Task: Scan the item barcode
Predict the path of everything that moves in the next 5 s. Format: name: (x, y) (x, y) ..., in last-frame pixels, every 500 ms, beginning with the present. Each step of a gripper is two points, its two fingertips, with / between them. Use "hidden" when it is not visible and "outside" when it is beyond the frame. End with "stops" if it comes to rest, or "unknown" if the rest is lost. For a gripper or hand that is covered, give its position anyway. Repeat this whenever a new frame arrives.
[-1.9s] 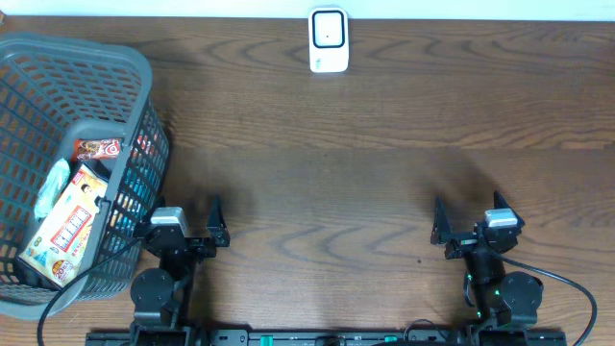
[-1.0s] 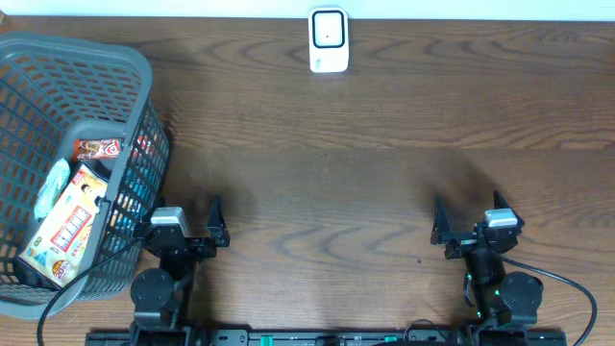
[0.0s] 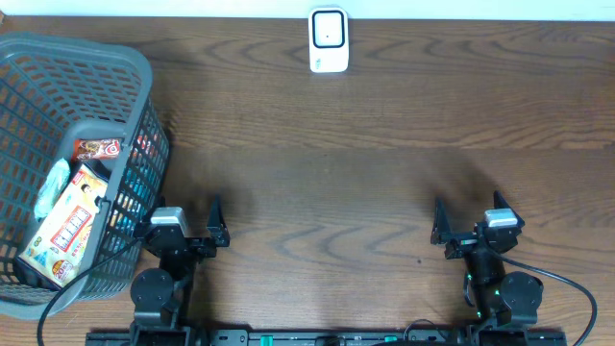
robot's left gripper: (164, 198)/(215, 196) (164, 198)/(215, 196) (164, 198)/(215, 196) (164, 198)/(215, 196) (168, 197)/(219, 197) (188, 178)/(239, 193) (186, 159)/(240, 173) (159, 149)/(218, 151) (32, 157)/(75, 101) (18, 249)/(5, 191) (64, 263)/(45, 216)

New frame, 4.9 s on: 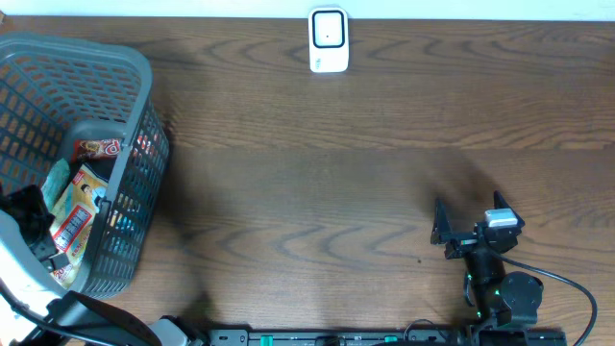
white and yellow snack bag: (73, 229) (75, 227) (75, 228) (77, 213) (80, 215) (81, 219) (80, 222) (77, 219) (93, 175) (210, 154) (312, 146)
pale teal wipes packet: (52, 188) (52, 188) (52, 187) (59, 176) (64, 169) (64, 169) (64, 169) (64, 169) hidden hidden (64, 169)
robot's left gripper: (56, 262)/(39, 215) (72, 256)/(51, 213) (86, 244)/(78, 225) (82, 233)/(81, 231) (7, 166)/(6, 165) (36, 219)/(14, 166) (82, 240)/(70, 198) (84, 223)/(83, 220) (52, 161)/(51, 158) (150, 80)/(150, 78) (318, 153)/(320, 152)

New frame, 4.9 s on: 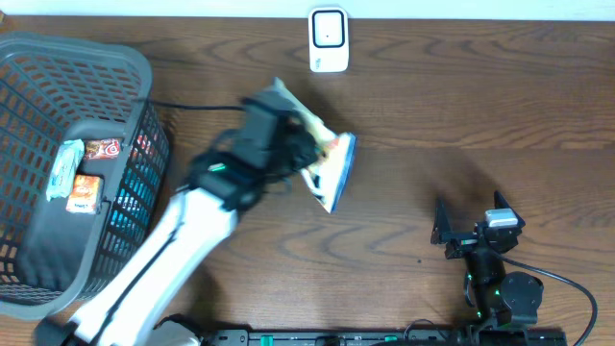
white and yellow snack bag: (312, 143) (313, 162) (313, 180) (316, 179) (318, 181) (320, 187) (322, 193) stops
robot's left gripper: (310, 144)/(312, 143) (297, 187)/(337, 176) (310, 146)/(312, 145) (312, 175)/(313, 174) (310, 180)/(312, 180) (335, 176)/(337, 175) (342, 211)/(345, 210) (281, 117)/(326, 107) (31, 169)/(70, 112) (60, 207)/(92, 162) (89, 216)/(126, 184)

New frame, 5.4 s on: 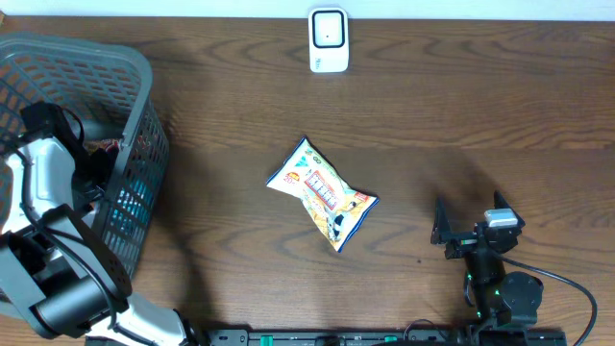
small orange packet: hidden hidden hidden hidden hidden (365, 121) (367, 141) (369, 165) (370, 175) stops
red candy bar: (112, 148) (135, 153) stops
robot's left gripper: (95, 207)/(131, 177) (98, 235)/(131, 199) (102, 230)/(105, 227) (76, 188)/(79, 183) (203, 95)/(208, 92) (355, 127)/(360, 128) (369, 160)/(403, 163) (349, 123)/(393, 132) (75, 123)/(133, 94) (69, 200)/(106, 160) (104, 216)/(146, 193)

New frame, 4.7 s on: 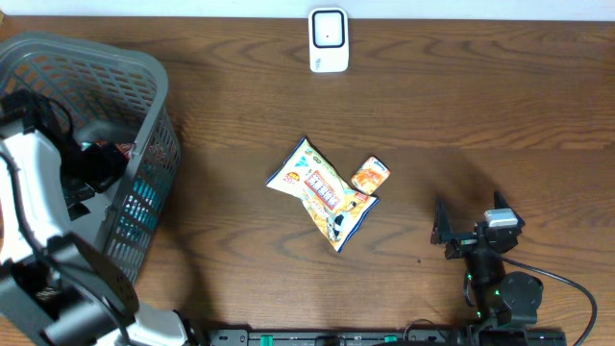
blue mouthwash bottle: (140, 199) (140, 199) (136, 200) (133, 198) (126, 195) (122, 193) (121, 192) (101, 178) (61, 150) (114, 126) (242, 114)
robot's left gripper: (90, 209)/(130, 178) (104, 214)/(147, 195) (117, 210)/(158, 196) (115, 201)/(155, 188) (109, 205)/(147, 180) (111, 205)/(145, 181) (106, 201)/(130, 184) (89, 192)/(116, 174) (8, 146)/(40, 117) (52, 119)/(74, 95) (233, 98)/(256, 85)

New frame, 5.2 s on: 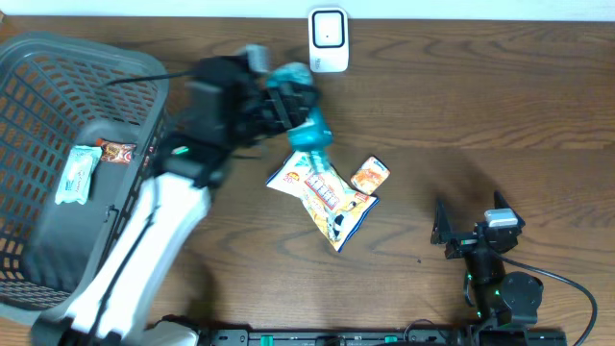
white and yellow snack bag: (322, 193) (322, 193) (321, 195) (309, 198) stops
small orange packet: (370, 175) (370, 175) (363, 177) (345, 172) stops
blue mouthwash bottle: (303, 115) (391, 168) (388, 183) (375, 171) (386, 160) stops
robot's left gripper: (296, 101)/(321, 92) (388, 153)/(411, 153) (382, 166)/(406, 166) (360, 155)/(386, 152) (361, 145)/(393, 141) (342, 130)/(381, 134) (88, 102)/(149, 77) (13, 172)/(64, 139) (43, 189)/(92, 172) (51, 186)/(95, 175) (75, 182)/(83, 180)

